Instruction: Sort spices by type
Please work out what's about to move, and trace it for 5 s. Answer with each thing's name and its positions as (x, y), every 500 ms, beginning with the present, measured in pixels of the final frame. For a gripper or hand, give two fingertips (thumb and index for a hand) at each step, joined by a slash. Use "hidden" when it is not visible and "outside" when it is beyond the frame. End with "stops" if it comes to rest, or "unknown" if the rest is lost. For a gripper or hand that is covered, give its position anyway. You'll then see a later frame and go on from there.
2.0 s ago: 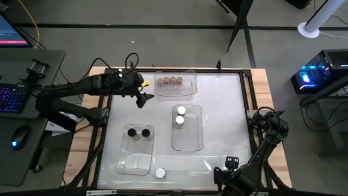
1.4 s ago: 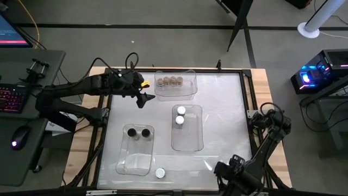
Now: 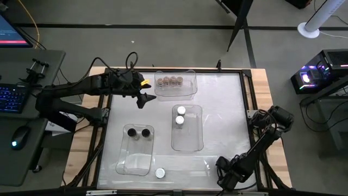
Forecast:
white-capped spice jar: hidden (224, 142) (217, 138) (204, 132) (192, 126) (187, 121) (182, 117) (177, 113) hidden hidden hidden
robot's left gripper: (151, 87)/(156, 96) (157, 87)/(160, 96) (180, 94)/(175, 109) (191, 109)/(184, 122) (194, 117)/(185, 128) (197, 121)/(189, 131) (192, 119)/(188, 125) (171, 107)/(169, 113) (174, 112)/(173, 118) (178, 129)/(177, 135) (177, 128)/(176, 135)
robot's right gripper: (224, 180)/(231, 170) (225, 166)/(229, 160) (205, 136)/(207, 131) (196, 134)/(195, 129) (194, 132)/(192, 128) (193, 132)/(191, 127) (191, 128)/(189, 121) (201, 120)/(203, 110) (220, 111)/(230, 103) stops

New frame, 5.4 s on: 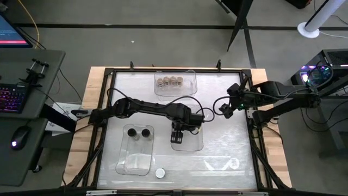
white-capped spice jar: hidden (179, 131) hidden hidden hidden hidden (178, 122) stops
robot's left gripper: (178, 126)/(177, 134) (178, 120)/(176, 129) (184, 133)/(184, 133) (178, 139)/(178, 139) (179, 135)/(179, 135) (180, 127)/(180, 127) (172, 105)/(172, 105) (165, 108)/(165, 108) (172, 114)/(172, 114) stops
robot's right gripper: (219, 109)/(229, 101) (219, 109)/(229, 101) (219, 109)/(229, 101) (219, 108)/(229, 99) (219, 106)/(229, 98) (216, 107)/(226, 99) (197, 112)/(202, 103) (190, 111)/(190, 111) (184, 107)/(184, 107) (188, 110)/(188, 110) (185, 110)/(185, 110)

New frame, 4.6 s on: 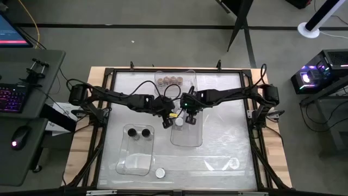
robot's left gripper: (173, 114)/(173, 114) (174, 113)/(174, 113) (175, 112)/(175, 112) (161, 105)/(161, 105) (163, 124)/(163, 124) (155, 142)/(155, 142) (153, 133)/(153, 133) (153, 131)/(153, 131) stops
robot's right gripper: (187, 111)/(187, 111) (184, 110)/(184, 110) (188, 110)/(188, 110) (194, 108)/(194, 108) (172, 123)/(172, 122) (157, 175)/(155, 163) (159, 182)/(155, 168) (161, 179)/(158, 166) (162, 179)/(158, 166) (162, 180)/(158, 167) (159, 178)/(157, 170)

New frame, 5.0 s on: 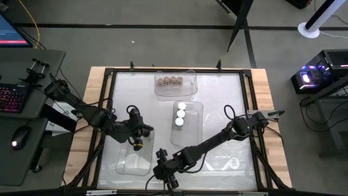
robot's left gripper: (153, 129)/(153, 129) (149, 126)/(149, 126) (149, 128)/(149, 128) (155, 122)/(155, 122) (165, 90)/(165, 90) (166, 85)/(166, 85) (166, 88)/(166, 88) (166, 90)/(166, 90) (146, 85)/(146, 85) (140, 101)/(140, 101) (142, 105)/(142, 105)
robot's right gripper: (159, 178)/(157, 170) (161, 170)/(160, 160) (189, 124)/(192, 116) (187, 117)/(188, 110) (190, 117)/(191, 110) (189, 111)/(190, 104) (188, 110)/(189, 102) (185, 106)/(187, 97) (193, 99)/(194, 93) (201, 109)/(201, 109) (206, 118)/(206, 118)

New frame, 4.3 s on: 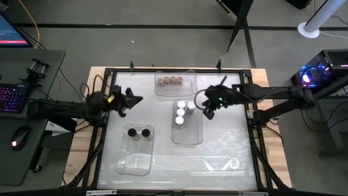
human hand: outside outside outside outside outside outside outside outside outside (9, 148)/(22, 134) (10, 141)/(19, 130)
robot's left gripper: (144, 97)/(144, 97) (142, 105)/(142, 105) (142, 105)/(142, 105) (142, 105)/(142, 105) (142, 105)/(142, 105) (141, 104)/(141, 104) (131, 100)/(131, 100) (137, 108)/(137, 108) stops
robot's right gripper: (202, 104)/(202, 103) (201, 114)/(201, 114) (214, 112)/(214, 112) (210, 109)/(210, 109) (210, 113)/(210, 113) (214, 118)/(214, 117) (220, 112)/(220, 112) stops

